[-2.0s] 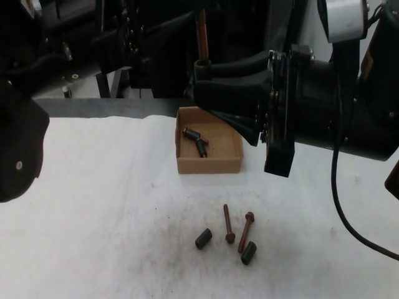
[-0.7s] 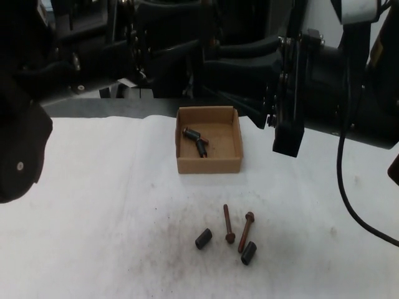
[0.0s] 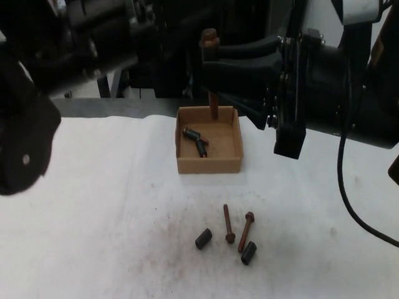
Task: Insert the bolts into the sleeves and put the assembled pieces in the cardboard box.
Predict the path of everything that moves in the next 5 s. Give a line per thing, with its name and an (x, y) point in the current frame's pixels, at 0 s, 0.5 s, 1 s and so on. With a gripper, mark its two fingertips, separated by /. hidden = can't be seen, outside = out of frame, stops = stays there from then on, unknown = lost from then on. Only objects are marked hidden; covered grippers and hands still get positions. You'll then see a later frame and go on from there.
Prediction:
rusty bolt: (212, 72) (234, 97) (217, 104) (208, 130) (218, 146) (227, 149) hidden (214, 149) (214, 149) hidden hidden
black sleeve: (211, 63) (233, 89) (217, 97) (207, 125) (219, 142) (227, 147) hidden (214, 147) (214, 147) hidden hidden
left gripper: (218, 1)/(201, 0) outside (100, 162)/(78, 136) (101, 233)/(77, 193) (112, 229)/(85, 183) (153, 186)/(122, 152) (241, 202)/(222, 189) (263, 216)/(245, 204) (264, 219)/(245, 205) (262, 234)/(244, 220) (260, 235)/(246, 224)
right gripper: (204, 75)/(216, 54) (224, 93)/(239, 79) (212, 98)/(223, 92) (201, 122)/(213, 117) (219, 110)/(233, 101) (268, 53)/(281, 40) outside outside outside outside outside

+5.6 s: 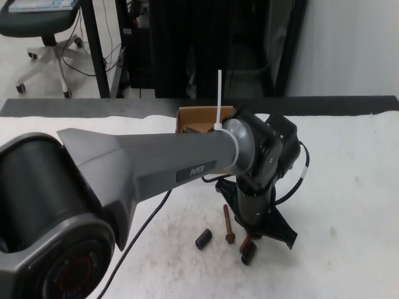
rusty bolt: (250, 234) (250, 216) (223, 67) (139, 203) (105, 211) (104, 219) (102, 227) (101, 234) stops
left gripper: (257, 235)/(248, 229) (257, 217)/(248, 211) (236, 61)/(223, 55) (148, 199)/(136, 191) (117, 201)/(102, 190) (116, 208)/(102, 197) (115, 216)/(100, 205) (113, 222)/(99, 211) stops
right gripper: outside outside outside (352, 187)/(355, 165) (270, 230)/(259, 194) (260, 240)/(249, 215) (261, 246)/(248, 229) (262, 254)/(247, 244) (260, 264)/(245, 252) (257, 262)/(242, 251) (255, 259)/(240, 249)

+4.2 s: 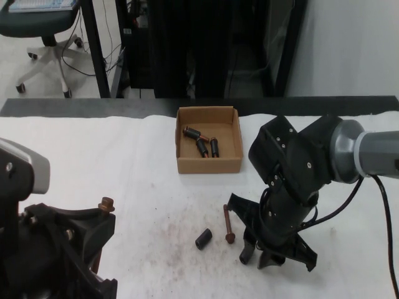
black sleeve: (247, 252) (246, 250) (246, 250) (248, 254) (246, 255) (250, 260) hidden hidden (272, 268) (273, 264) (273, 262)
right gripper: (259, 267)/(244, 255) (255, 259)/(240, 249) (255, 259)/(240, 249) (252, 265)/(239, 255) (249, 268)/(236, 259) (252, 271)/(243, 265) (288, 274)/(284, 254) (290, 272)/(284, 252) (276, 274)/(269, 256) (277, 261)/(264, 239) (280, 257)/(264, 234)

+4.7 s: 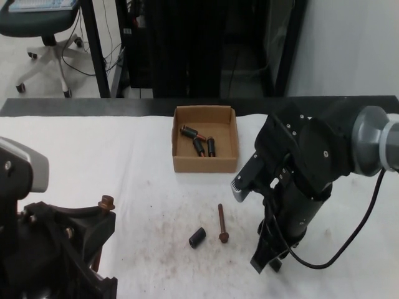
rusty bolt: (101, 232) (101, 232) (102, 232) (102, 232) (102, 232) (102, 232) (102, 232) (103, 215) (121, 141) (182, 99) (214, 86)
black sleeve: (273, 262) (273, 262) (273, 262) hidden hidden hidden hidden hidden hidden (273, 174) (266, 168)
left gripper: (114, 221)/(100, 209) (114, 221)/(100, 209) (114, 221)/(100, 209) (114, 221)/(100, 209) (114, 221)/(100, 209) (114, 221)/(100, 209) (114, 221)/(100, 209) (115, 204)/(101, 194) (131, 130)/(117, 122) (190, 88)/(176, 77) (221, 76)/(208, 62)
right gripper: (277, 255)/(262, 232) (281, 258)/(265, 235) (285, 260)/(268, 237) (282, 270)/(264, 247) (282, 270)/(264, 247) (282, 270)/(264, 248) (281, 269)/(265, 250) (276, 253)/(269, 241) (263, 194)/(270, 178) (265, 190)/(276, 172) (257, 182)/(270, 164)

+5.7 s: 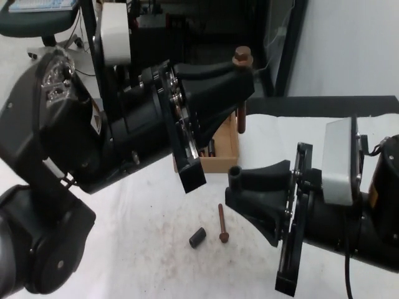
rusty bolt: (242, 88) (242, 100) (243, 106) (245, 112) (244, 118) (243, 130) (241, 146) (240, 162) (244, 154) (249, 121) (232, 93)
black sleeve: (235, 181) (236, 170) (237, 165) (238, 163) (239, 162) (239, 162) (239, 162) (239, 162) (245, 147) (249, 114) (231, 87)
left gripper: (252, 81)/(239, 67) (252, 94)/(240, 79) (253, 99)/(240, 84) (256, 103)/(242, 88) (255, 109)/(242, 93) (255, 112)/(242, 95) (256, 114)/(242, 96) (257, 115)/(242, 96) (223, 52)/(200, 38) (169, 115)/(145, 95) (148, 194)/(128, 166)
right gripper: (227, 196)/(239, 176) (227, 186)/(240, 165) (227, 180)/(241, 159) (228, 178)/(243, 157) (229, 176)/(244, 156) (229, 176)/(244, 156) (229, 176)/(244, 156) (229, 176)/(244, 156) (234, 159)/(249, 143) (240, 124)/(254, 111) (225, 88)/(237, 82)

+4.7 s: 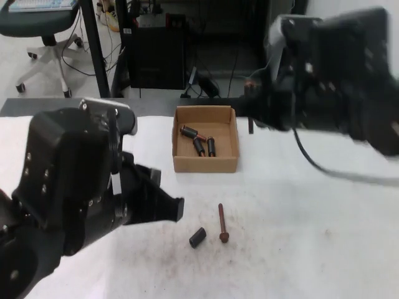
rusty bolt: (250, 105) (227, 103) (220, 128) (222, 144) (220, 144) (218, 144) (218, 144) hidden hidden hidden hidden
black sleeve: (250, 100) (226, 97) (220, 124) (222, 141) (220, 142) (218, 142) (218, 142) hidden hidden hidden hidden
left gripper: (148, 186)/(128, 159) (149, 198)/(128, 168) (150, 204)/(128, 175) (157, 207)/(132, 181) (167, 212)/(139, 187) (176, 220)/(150, 191) (201, 224)/(189, 197) (209, 235)/(194, 219) (207, 238)/(192, 224) (206, 241)/(191, 230) (205, 242)/(191, 232)
right gripper: (241, 107)/(256, 95) (220, 99)/(232, 93) (213, 113)/(226, 108) (224, 100)/(241, 95) (255, 122)/(269, 110) (287, 187)/(297, 165) (306, 175)/(318, 152) (365, 155)/(382, 129) (365, 155)/(384, 128) stops

